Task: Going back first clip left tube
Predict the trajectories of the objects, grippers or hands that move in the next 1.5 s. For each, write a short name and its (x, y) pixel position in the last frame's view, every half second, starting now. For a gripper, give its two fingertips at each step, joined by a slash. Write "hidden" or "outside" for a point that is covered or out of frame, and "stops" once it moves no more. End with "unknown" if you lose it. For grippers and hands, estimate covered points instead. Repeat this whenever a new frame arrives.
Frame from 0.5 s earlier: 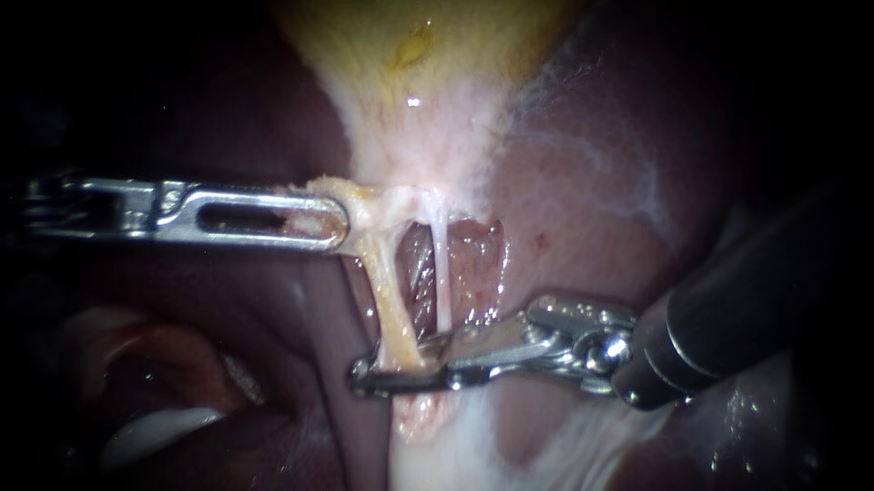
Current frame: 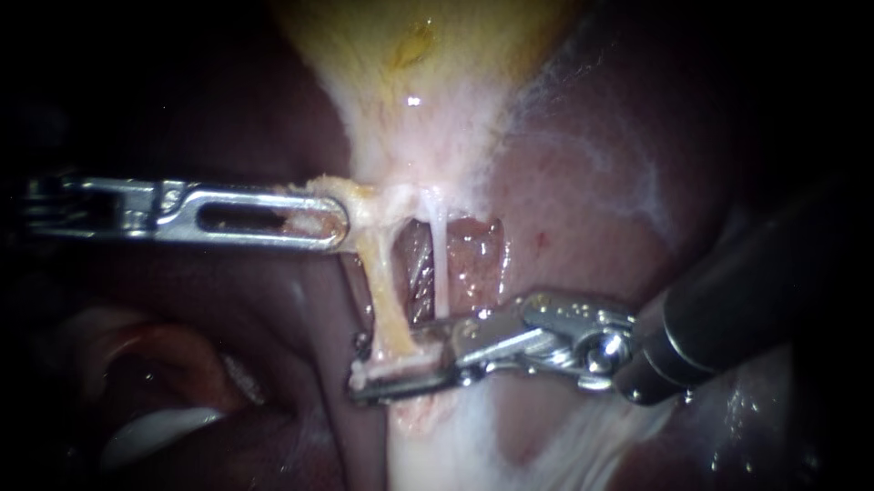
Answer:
right gripper: (359, 342)/(352, 397) (365, 321)/(361, 394) (434, 284)/(435, 365) (519, 235)/(523, 321)

